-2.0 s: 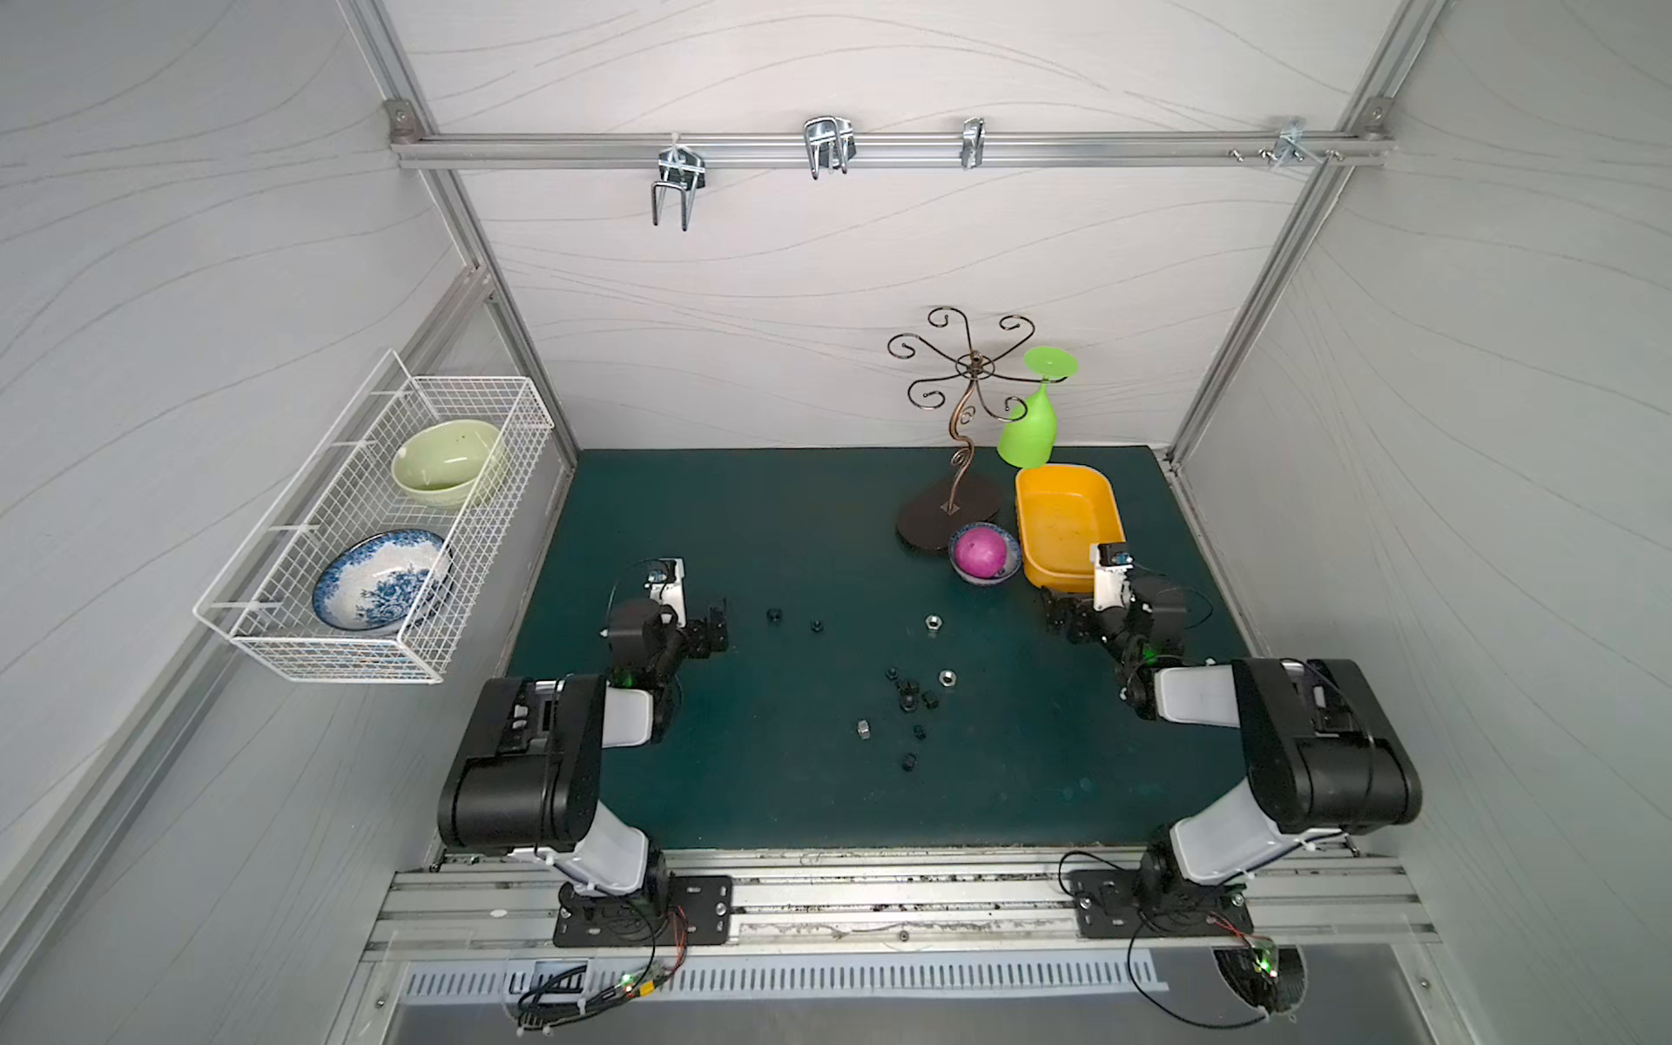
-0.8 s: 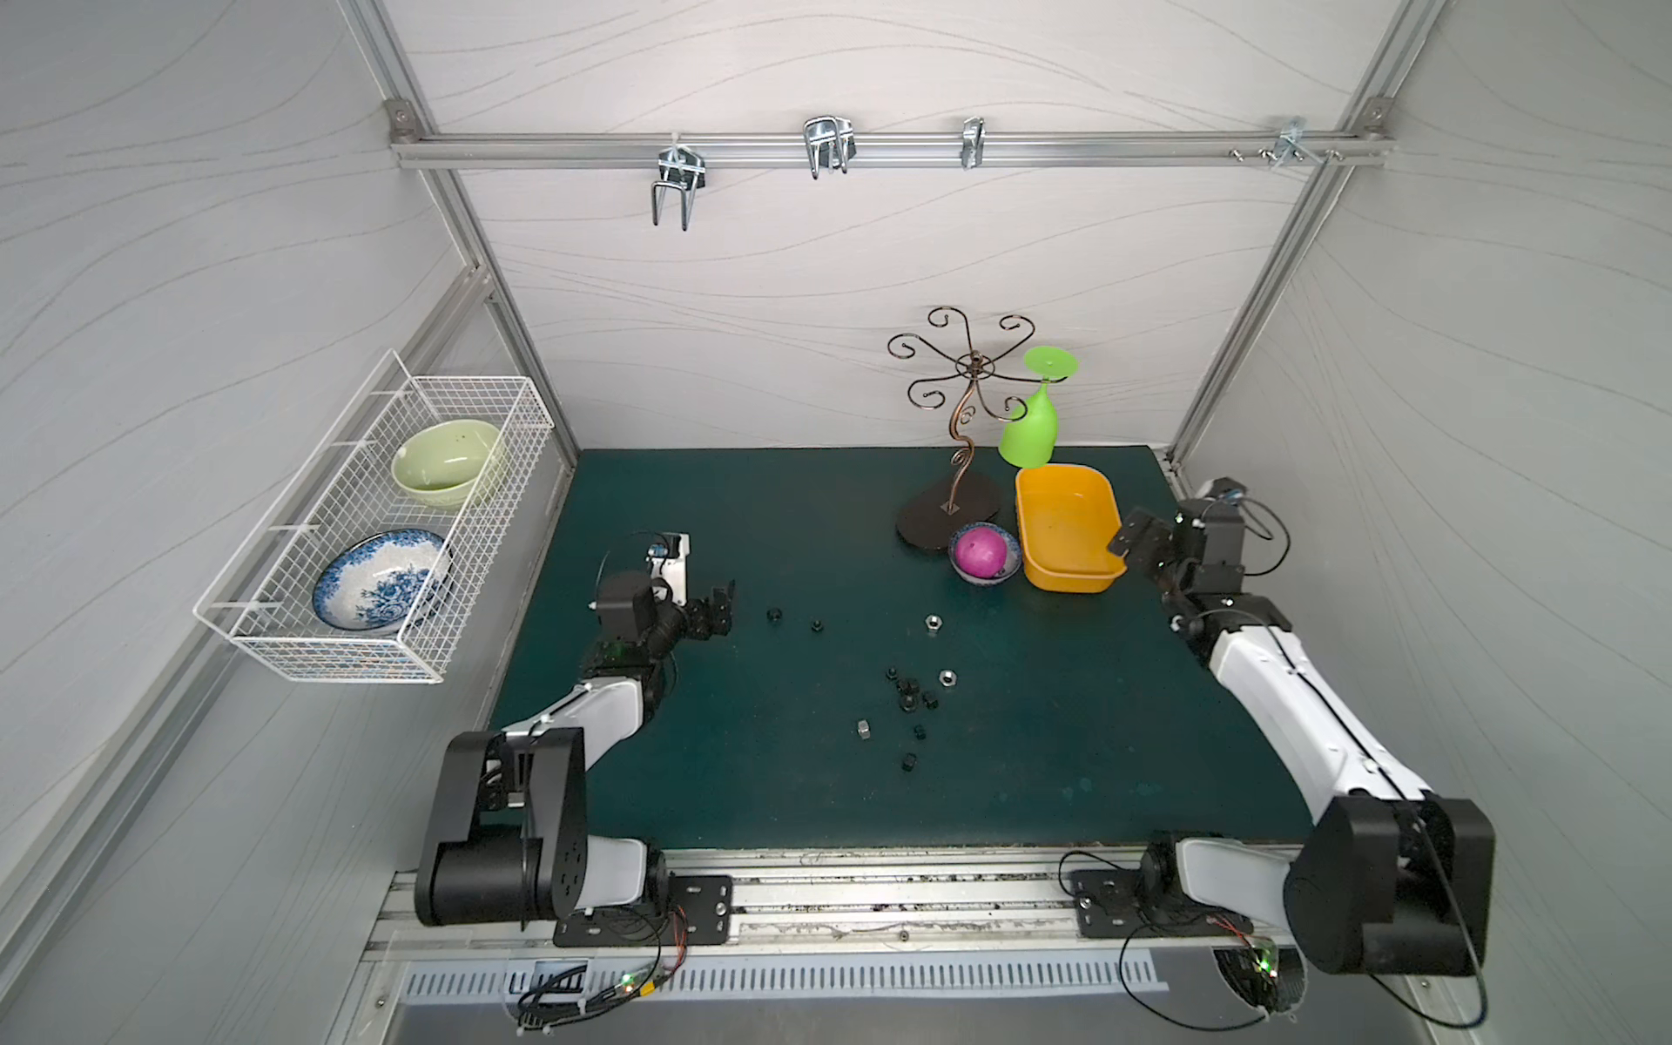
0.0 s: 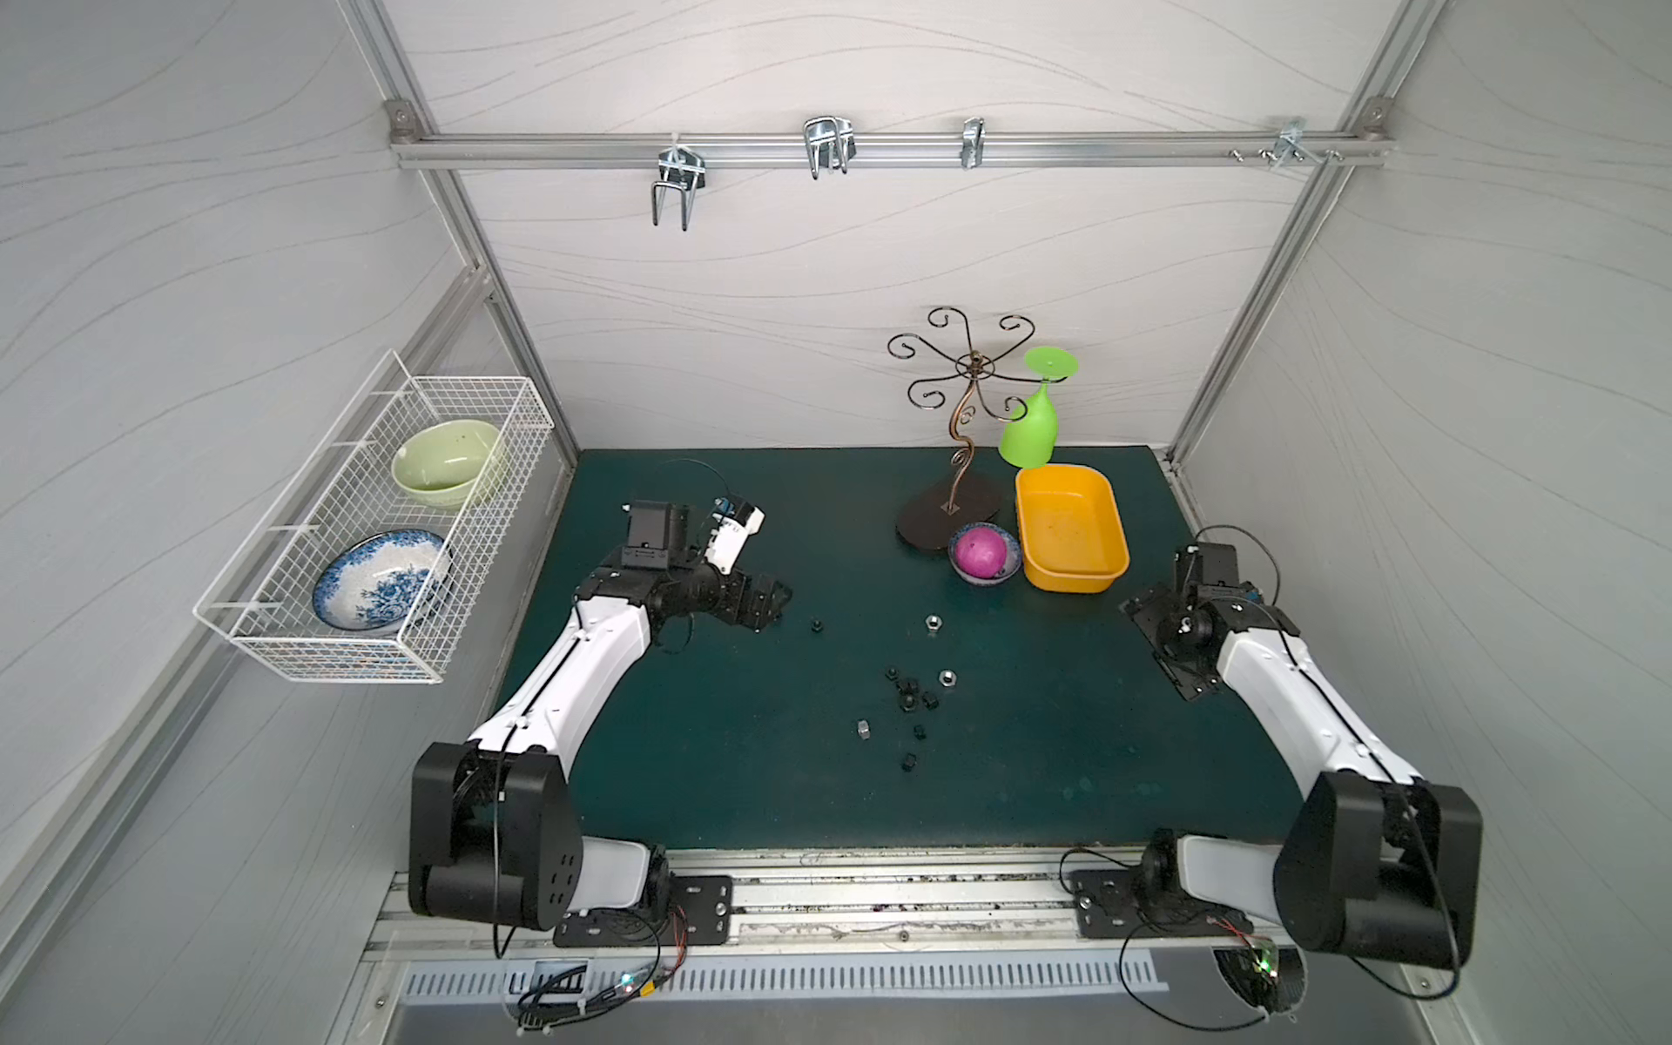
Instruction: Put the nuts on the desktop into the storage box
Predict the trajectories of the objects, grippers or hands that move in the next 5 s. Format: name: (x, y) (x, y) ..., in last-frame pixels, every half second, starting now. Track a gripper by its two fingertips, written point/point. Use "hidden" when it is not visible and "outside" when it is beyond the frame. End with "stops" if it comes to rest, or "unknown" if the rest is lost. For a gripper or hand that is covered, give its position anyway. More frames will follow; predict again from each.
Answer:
yellow storage box: (1071, 528) (1071, 528) (1069, 551) (1094, 592) (1125, 576) (1019, 560) (878, 549) (852, 509) (845, 526) (839, 543) (833, 557)
left gripper: (789, 590)/(776, 622) (809, 634)/(787, 663) (812, 649)/(789, 678) (812, 655)/(787, 681) (808, 658)/(782, 684) (772, 633)/(751, 661) (729, 601)/(713, 632) (721, 606)/(708, 635) (723, 615)/(710, 641) (725, 623)/(712, 648) (727, 629)/(714, 653)
right gripper: (1123, 611)/(1147, 588) (1075, 574)/(1099, 579) (1085, 588)/(1100, 594) (1125, 620)/(1136, 617) (1161, 629)/(1171, 622) (1068, 597)/(1074, 587) (943, 556)/(943, 543) (899, 530)/(899, 517) (895, 540)/(895, 527) (891, 549)/(891, 536) (888, 557)/(888, 542)

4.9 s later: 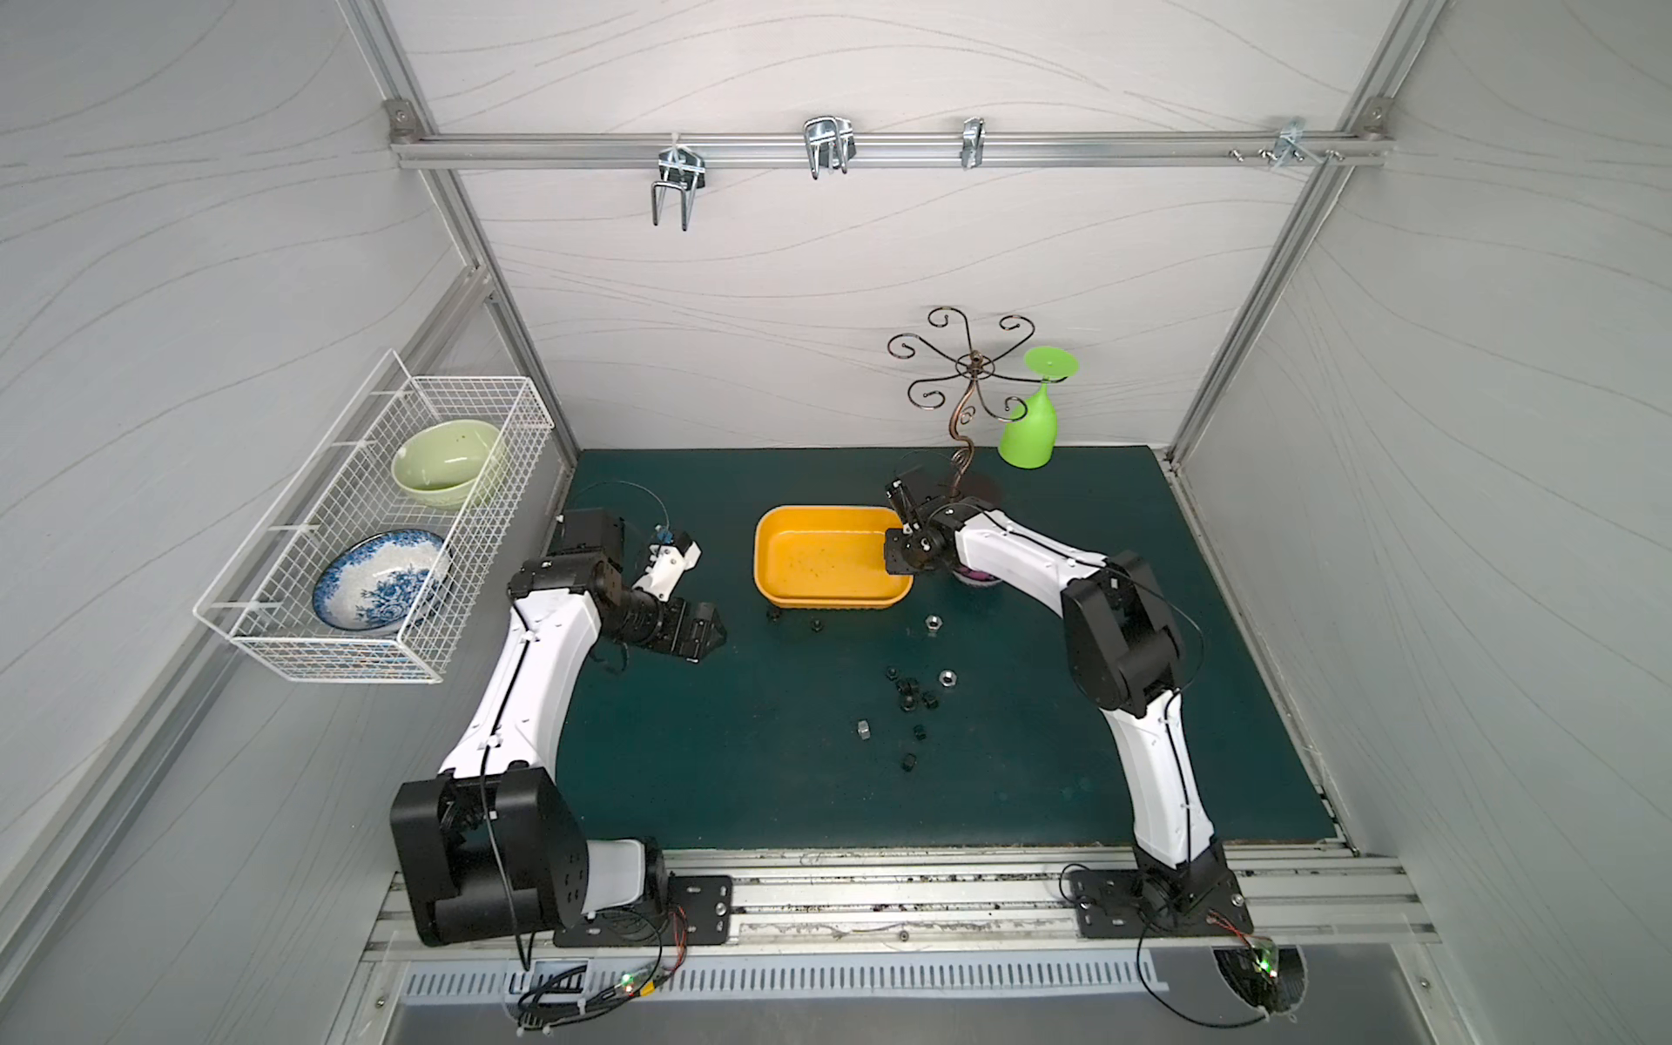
left gripper: (726, 630)/(713, 653) (730, 627)/(716, 651) (733, 625)/(718, 648) (747, 635)/(729, 663) (766, 635)/(742, 664) (766, 646)/(741, 673) (760, 661)/(737, 684) (766, 651)/(742, 673) (771, 640)/(748, 662) (776, 632)/(752, 652) (775, 630)/(752, 649)
right gripper: (888, 556)/(888, 543) (887, 558)/(886, 537) (886, 559)/(883, 532) (898, 611)/(889, 580) (895, 626)/(887, 591) (892, 599)/(888, 567) (891, 564)/(891, 538) (887, 619)/(880, 594) (883, 674)/(869, 650) (881, 722)/(860, 698) (886, 739)/(860, 711)

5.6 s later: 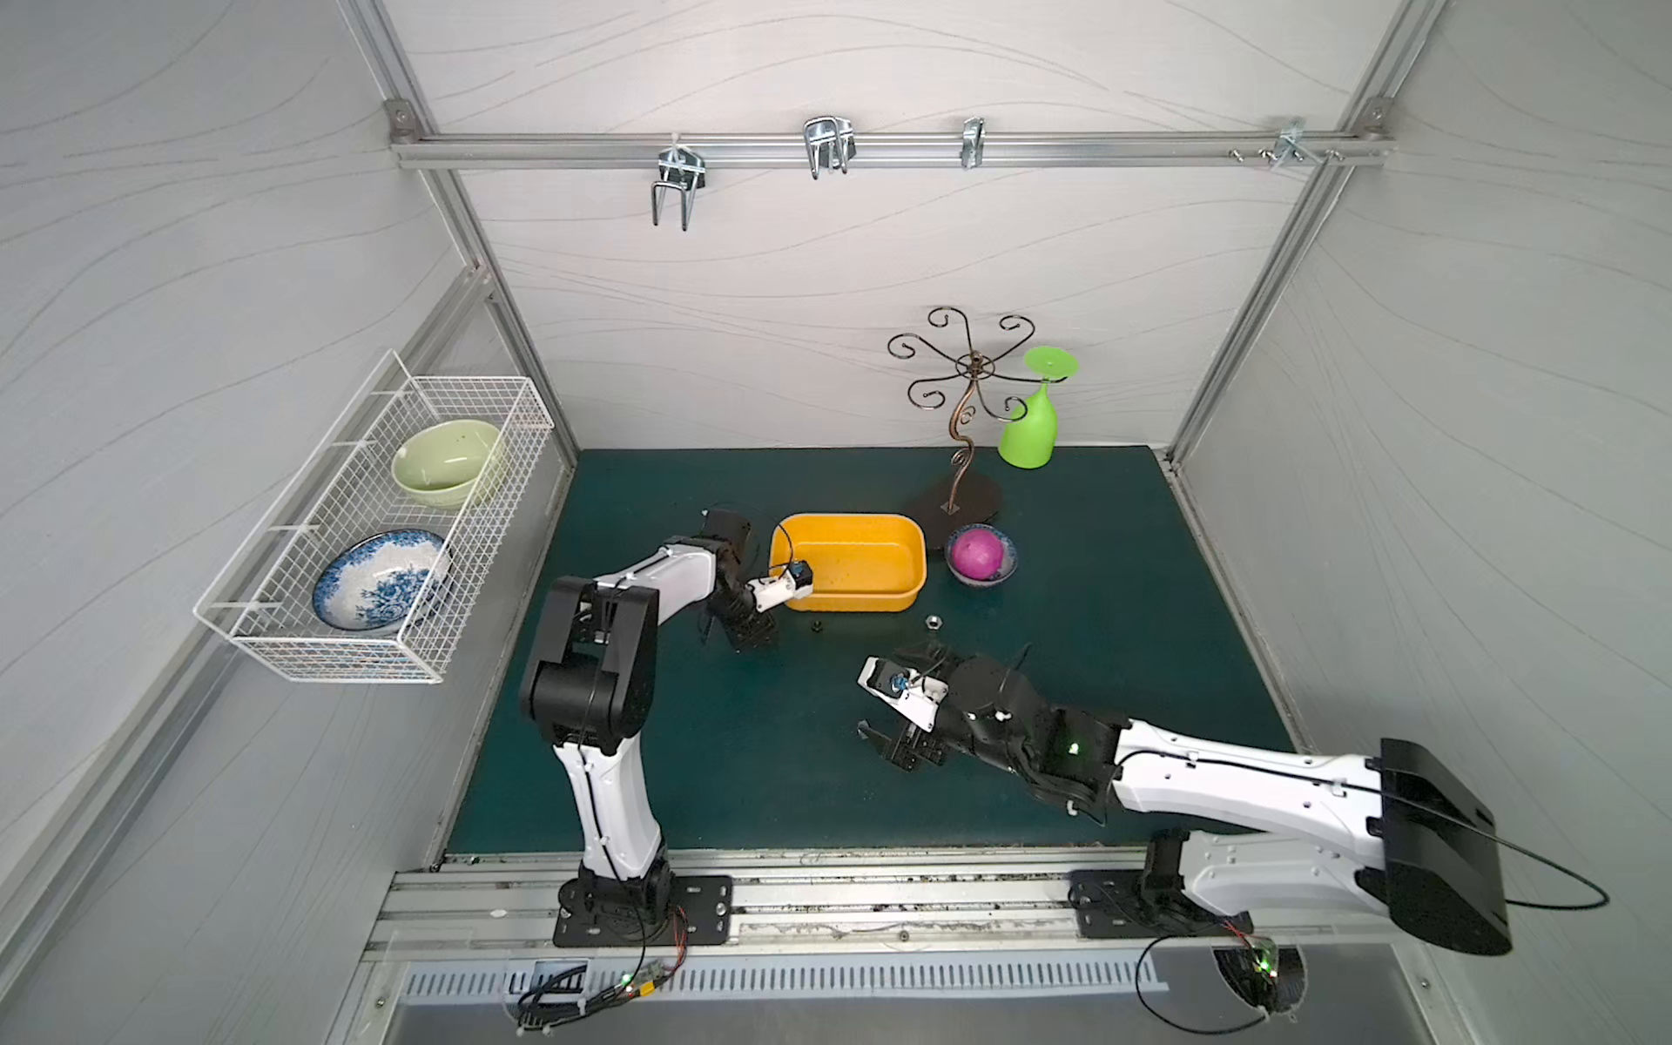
left gripper: (773, 627)/(752, 645) (771, 628)/(756, 639) (766, 622)/(756, 630) (769, 604)/(759, 612) (785, 587)/(774, 594) (800, 570)/(790, 575) (815, 556)/(805, 562) (828, 570)/(818, 575) (831, 546)/(812, 562) (797, 569)/(775, 593) (764, 638)/(738, 666)
right gripper: (891, 760)/(860, 726) (891, 759)/(860, 726) (887, 753)/(855, 722) (883, 735)/(855, 703) (890, 703)/(869, 671) (897, 672)/(882, 638) (914, 658)/(901, 624) (914, 656)/(901, 622) (899, 666)/(883, 635) (851, 712)/(827, 684) (841, 717)/(819, 692)

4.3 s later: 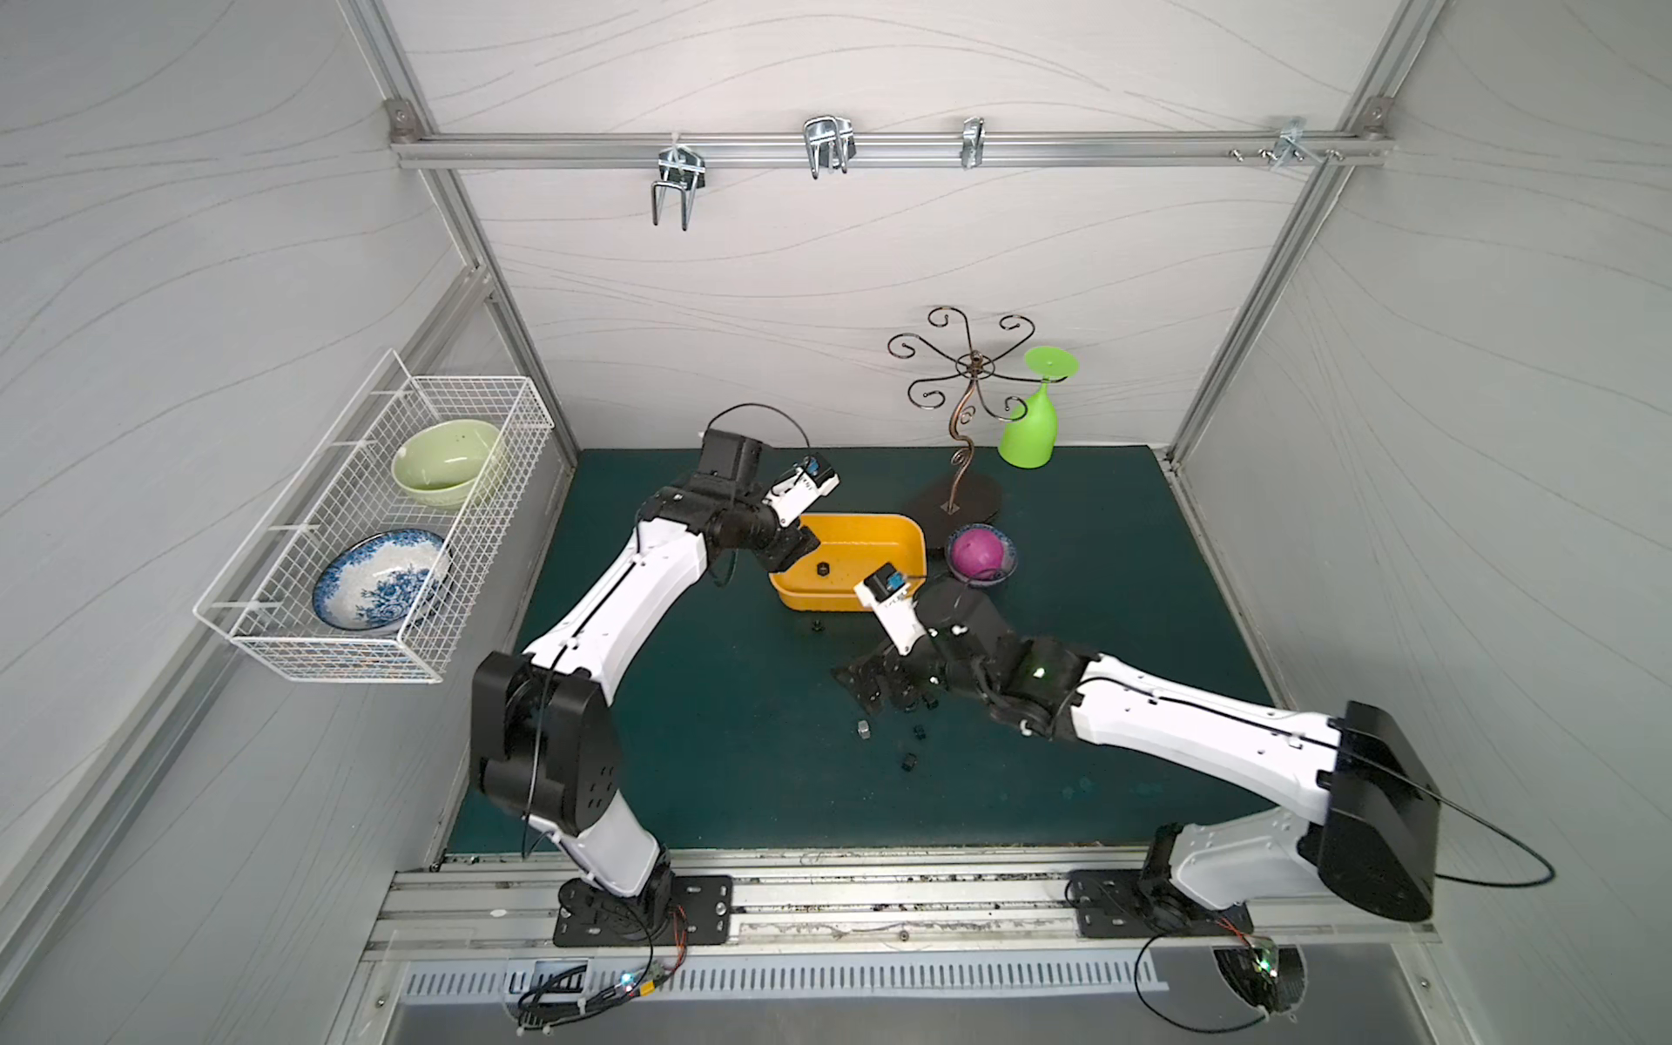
left gripper: (818, 541)/(797, 562) (765, 611)/(742, 640) (763, 679)/(731, 705) (756, 684)/(726, 711) (750, 687)/(721, 716) (752, 688)/(722, 716) (755, 689)/(723, 716) (768, 657)/(735, 682) (791, 616)/(757, 638) (829, 580)/(798, 598) (830, 582)/(800, 600)
right gripper: (857, 703)/(833, 674) (841, 726)/(818, 700) (841, 703)/(820, 679) (827, 672)/(813, 652) (816, 650)/(808, 632) (819, 658)/(811, 645) (822, 667)/(814, 658) (832, 632)/(826, 624) (847, 583)/(842, 575) (872, 536)/(867, 528) (874, 555)/(869, 547)

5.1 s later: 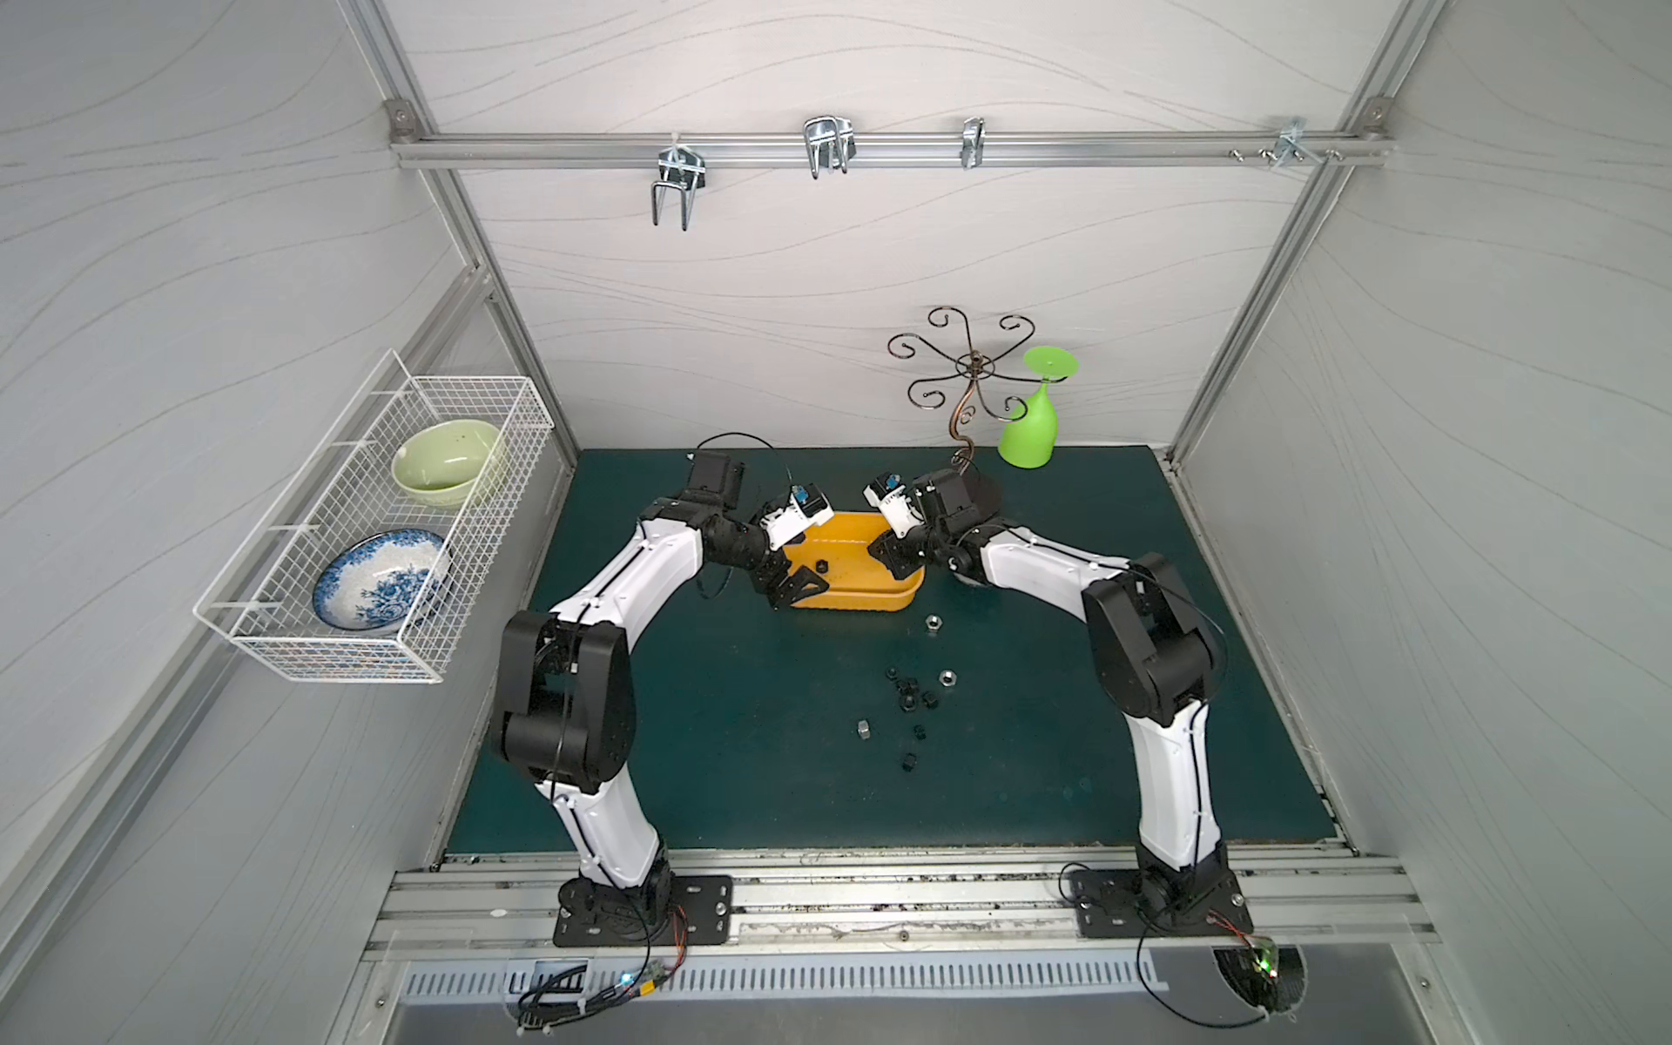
left gripper: (828, 583)/(799, 601) (824, 588)/(796, 605) (823, 590)/(794, 606) (807, 572)/(778, 598) (789, 551)/(765, 580) (846, 572)/(823, 600) (904, 593)/(880, 620) (961, 614)/(938, 640) stops
right gripper: (873, 556)/(867, 549) (874, 560)/(867, 550) (878, 567)/(865, 549) (873, 593)/(857, 572) (930, 669)/(909, 640) (967, 710)/(939, 676) (1003, 751)/(968, 711) (1040, 792)/(998, 747) (1037, 807)/(990, 763) (1047, 795)/(1002, 748) (1048, 786)/(1006, 739)

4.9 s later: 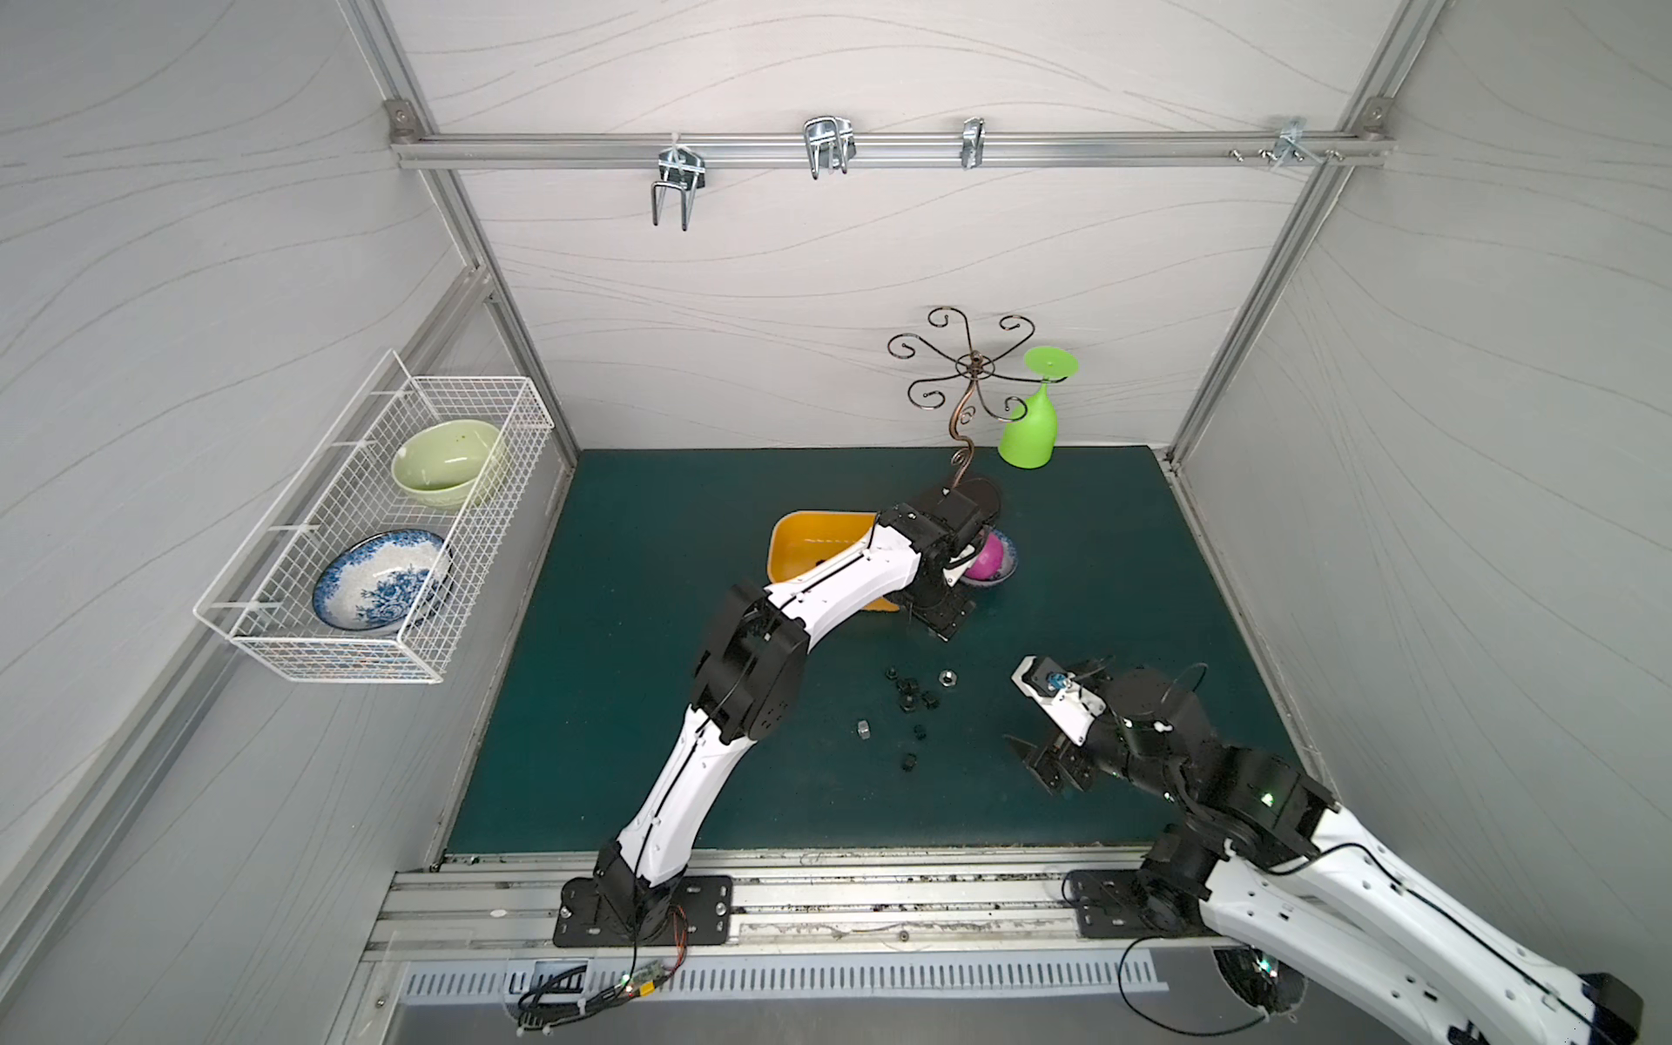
left gripper: (969, 619)/(943, 643) (967, 623)/(943, 645) (963, 624)/(941, 644) (958, 627)/(940, 640) (951, 625)/(941, 633) (959, 601)/(948, 610) (959, 585)/(949, 595) (922, 570)/(912, 579) (877, 553)/(867, 561) (847, 553)/(836, 561) (835, 554)/(824, 562)
right gripper: (1048, 786)/(1006, 739) (1048, 784)/(1006, 735) (1048, 782)/(1006, 732) (1048, 781)/(1006, 732) (1048, 784)/(1006, 734) (1048, 790)/(1003, 740) (1041, 795)/(991, 746) (1002, 759)/(955, 711) (963, 699)/(927, 654) (916, 664)/(891, 624) (884, 645)/(863, 608)

